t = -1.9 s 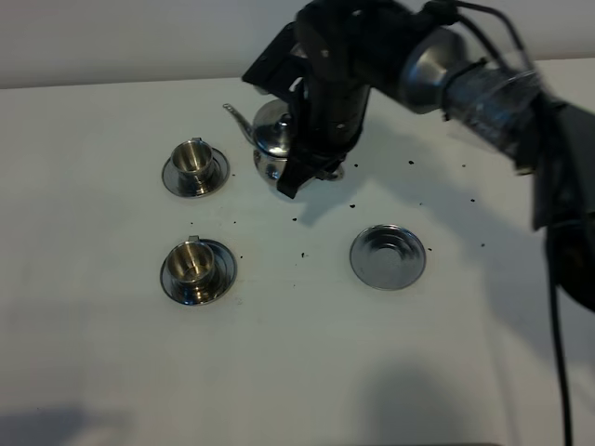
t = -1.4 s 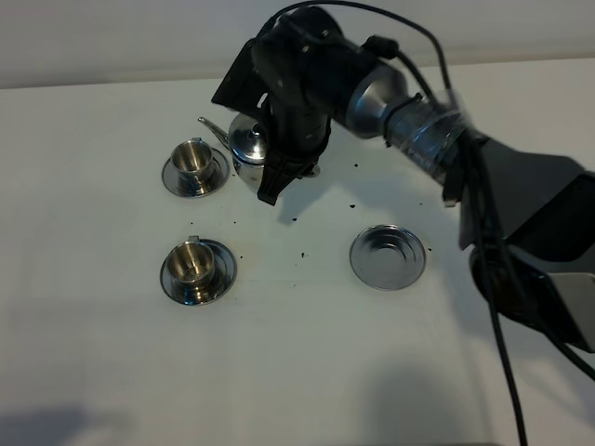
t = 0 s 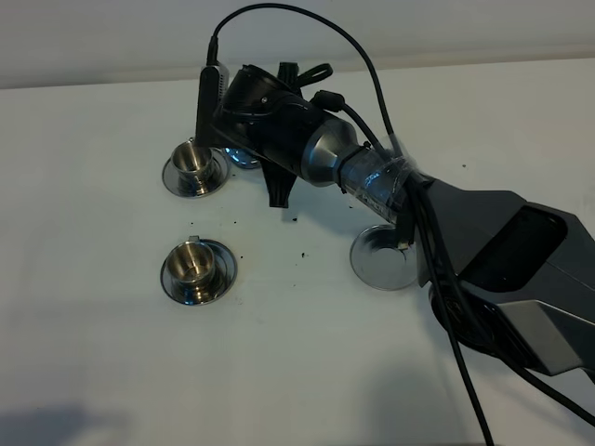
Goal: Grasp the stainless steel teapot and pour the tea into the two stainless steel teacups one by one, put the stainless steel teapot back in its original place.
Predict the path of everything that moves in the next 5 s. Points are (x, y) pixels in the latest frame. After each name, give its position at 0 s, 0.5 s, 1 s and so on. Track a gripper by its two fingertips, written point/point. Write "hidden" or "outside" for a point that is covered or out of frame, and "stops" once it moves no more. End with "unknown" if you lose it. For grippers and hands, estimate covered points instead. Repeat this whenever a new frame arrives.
stainless steel teapot: (250, 140) (251, 133) (249, 135) (248, 136) (248, 134) (249, 130) (251, 126) (251, 122) (251, 119) (250, 116) (247, 114)
black robot gripper: (288, 152)/(293, 142) (289, 140)/(292, 130) (285, 136)/(287, 125) (284, 133)/(285, 122) (285, 129)/(284, 119) (284, 122)/(282, 112) (286, 114)/(283, 104) (285, 108)/(282, 98) (284, 103)/(280, 93) (282, 97)/(279, 88) (280, 94)/(275, 85)

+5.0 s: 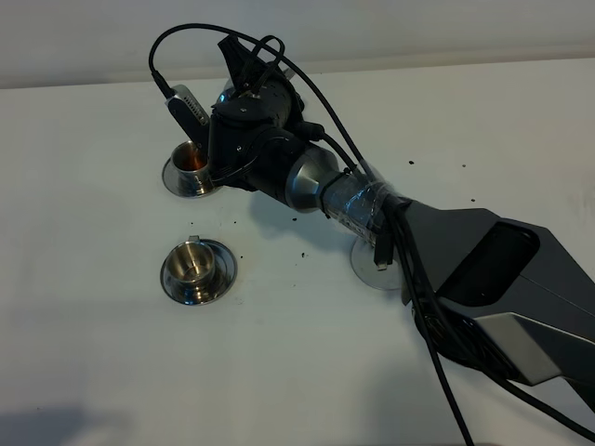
stainless steel teapot: (247, 114) (247, 111) (248, 111) (249, 113) (247, 118) (246, 118) (248, 117) (249, 128) (250, 139) (248, 136) (256, 151)
black robot gripper: (280, 95)/(275, 85) (279, 90)/(274, 81) (280, 91)/(276, 82) (281, 94)/(277, 85) (281, 102)/(277, 92) (281, 105)/(279, 95) (283, 113)/(283, 103) (283, 142)/(287, 132) (284, 171)/(292, 160) (284, 171)/(292, 160) (295, 187)/(303, 176)

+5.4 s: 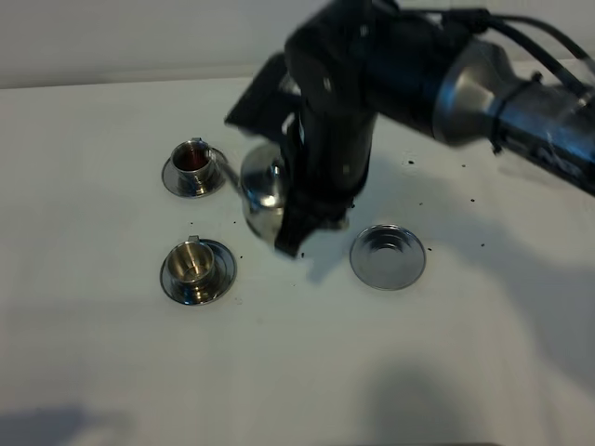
stainless steel teapot: (277, 191) (259, 258) (257, 251) (254, 243) (252, 235) (250, 225) (250, 217) (250, 212) (247, 208) (243, 204) (239, 199)
black robot gripper: (321, 227)/(328, 216) (309, 278)/(313, 266) (304, 261)/(306, 248) (299, 244)/(299, 231) (295, 227)/(293, 214) (294, 212)/(290, 199) (292, 201)/(287, 190) (290, 193)/(282, 183) (285, 188)/(277, 179) (279, 182)/(270, 174) (273, 174)/(264, 167)

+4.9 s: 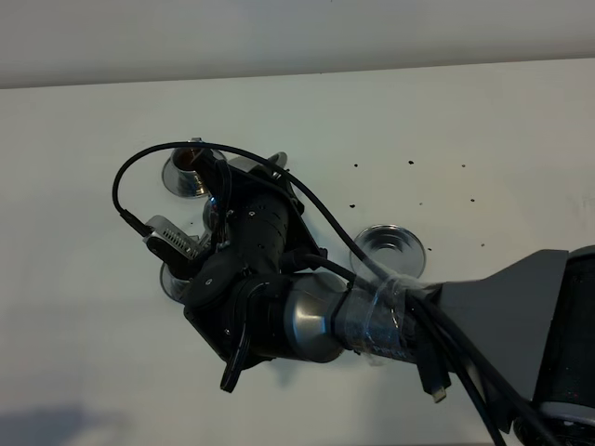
stainless steel teapot: (240, 200) (237, 196) (235, 193) (236, 193) (241, 195) (245, 201) (245, 222) (274, 214) (357, 218) (374, 226) (390, 234)
black robot gripper: (274, 176)/(265, 168) (269, 170)/(260, 162) (267, 166)/(257, 159) (269, 167)/(259, 159) (277, 174)/(268, 165) (285, 185)/(278, 175) (292, 224)/(293, 211) (323, 236)/(329, 224) (402, 253)/(410, 242) (413, 259)/(421, 249) (424, 265)/(432, 256)

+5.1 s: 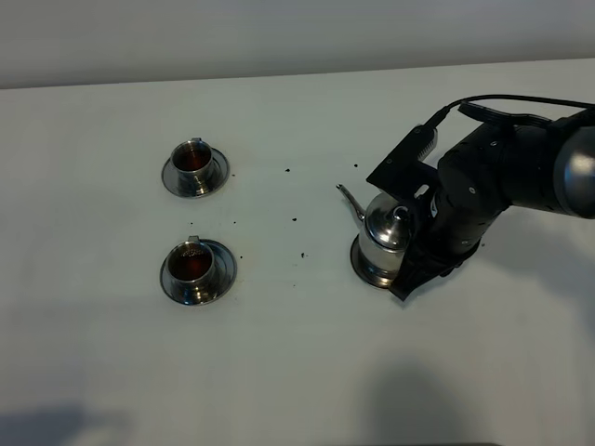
black robot gripper: (427, 267)/(435, 257) (427, 268)/(435, 259) (427, 269)/(435, 259) (430, 268)/(439, 257) (425, 273)/(445, 254) (434, 281)/(470, 246) (496, 322)/(529, 281) (575, 384)/(593, 341) outside outside outside

